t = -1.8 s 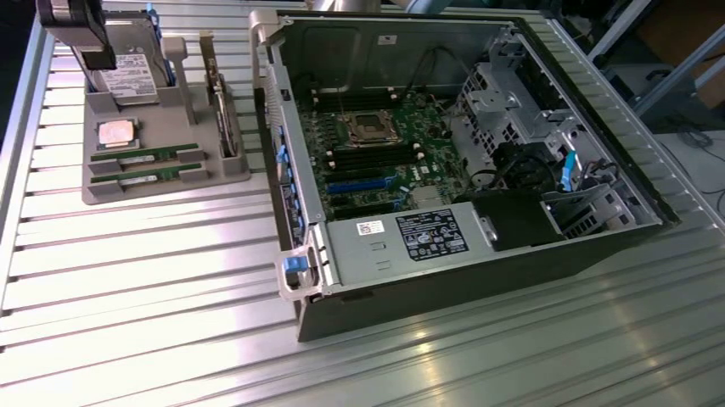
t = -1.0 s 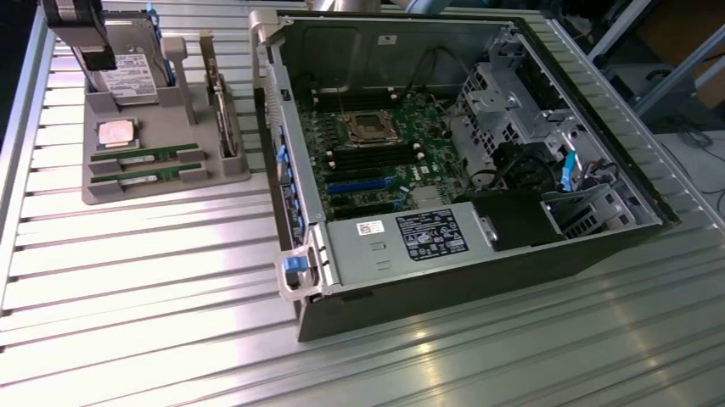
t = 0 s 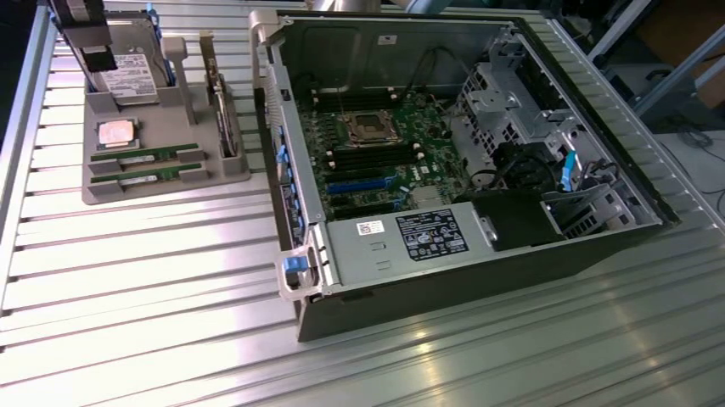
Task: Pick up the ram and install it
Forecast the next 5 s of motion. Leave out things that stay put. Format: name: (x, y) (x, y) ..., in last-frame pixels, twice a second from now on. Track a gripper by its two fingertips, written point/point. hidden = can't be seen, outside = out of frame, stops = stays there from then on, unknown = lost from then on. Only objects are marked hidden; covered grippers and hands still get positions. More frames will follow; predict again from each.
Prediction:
black robot gripper: (102, 70)/(103, 59) (103, 71)/(104, 59) (104, 72)/(105, 60) (106, 73)/(107, 62) (108, 74)/(109, 63) (110, 75)/(112, 64) (113, 76)/(114, 64) (114, 76)/(115, 64) (117, 76)/(119, 64) (122, 76)/(123, 64) (122, 82)/(123, 71)

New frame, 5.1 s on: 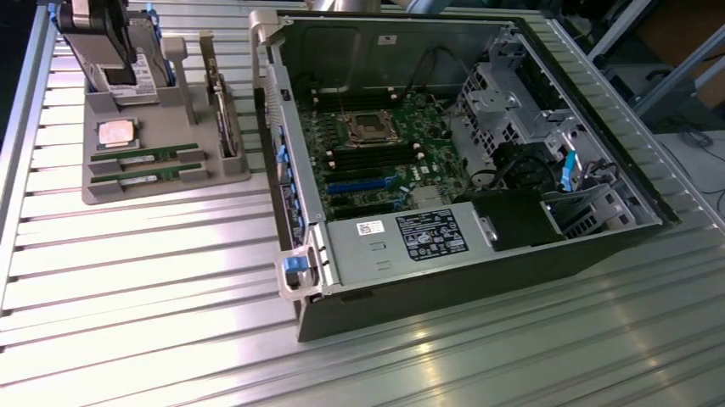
black robot gripper: (122, 84)/(123, 72) (125, 91)/(126, 80) (129, 99)/(130, 88) (131, 106)/(133, 95) (136, 114)/(136, 103) (140, 121)/(140, 110) (144, 128)/(144, 117) (148, 135)/(148, 123) (152, 138)/(152, 127) (155, 142)/(155, 131) (158, 146)/(158, 135)

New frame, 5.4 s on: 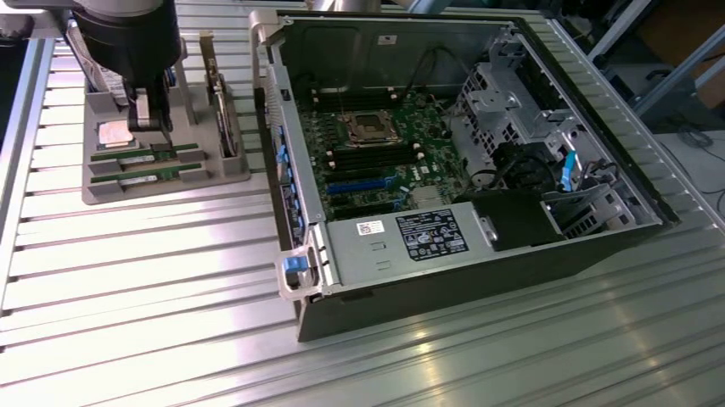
black robot gripper: (161, 149)/(161, 138) (164, 153)/(164, 142) (168, 157)/(168, 146) (171, 161)/(171, 150) (175, 164)/(174, 153) (178, 168)/(177, 156) (181, 171)/(180, 160) (184, 174)/(183, 163) (186, 177)/(185, 166) stops

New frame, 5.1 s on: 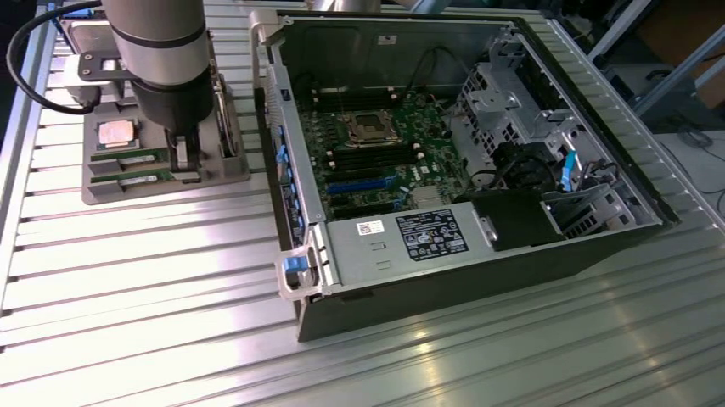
black robot gripper: (190, 182)/(189, 171) (187, 182)/(186, 171) (175, 182)/(174, 171) (160, 182)/(160, 171) (156, 181)/(156, 169) (152, 179)/(152, 168) (148, 177)/(148, 166) stops

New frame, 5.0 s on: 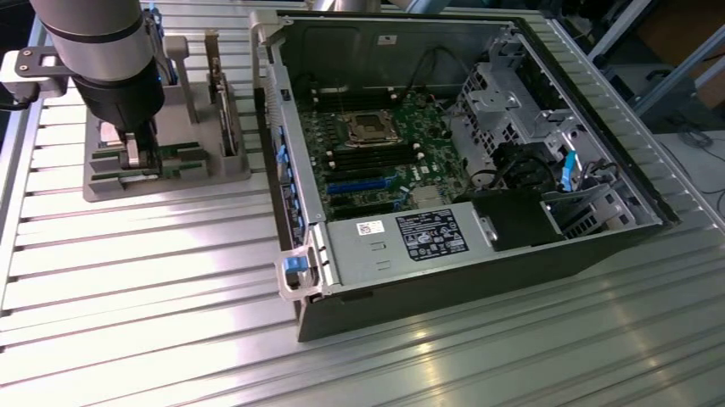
green RAM stick: (147, 173) (146, 171) (145, 169) (144, 168) (143, 166) (142, 164) (141, 162) (140, 160) (139, 158) stops
black robot gripper: (148, 173)/(148, 170) (147, 171)/(147, 168) (146, 169)/(146, 166) (145, 168)/(145, 164) (144, 165)/(144, 162) (144, 163)/(144, 159) (143, 161)/(143, 157) (142, 158)/(142, 155) (141, 155)/(141, 152) stops

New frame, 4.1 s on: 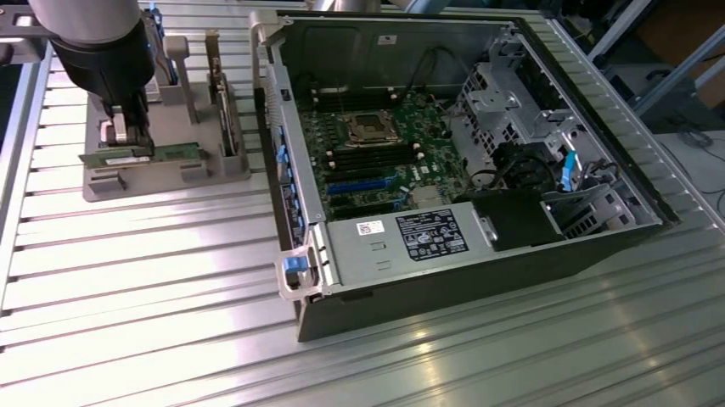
green RAM stick: (139, 157) (138, 155) (137, 153) (136, 151) (135, 149) (134, 146) (133, 144) (131, 142) (130, 139) (128, 136) (127, 133)
black robot gripper: (141, 155)/(141, 151) (140, 153)/(140, 150) (139, 152)/(139, 148) (138, 150)/(138, 147) (137, 148)/(137, 144) (136, 145)/(136, 142) (135, 142)/(135, 139) (134, 140)/(134, 136) (133, 137)/(133, 133) (132, 134)/(132, 131) (130, 131)/(130, 128)

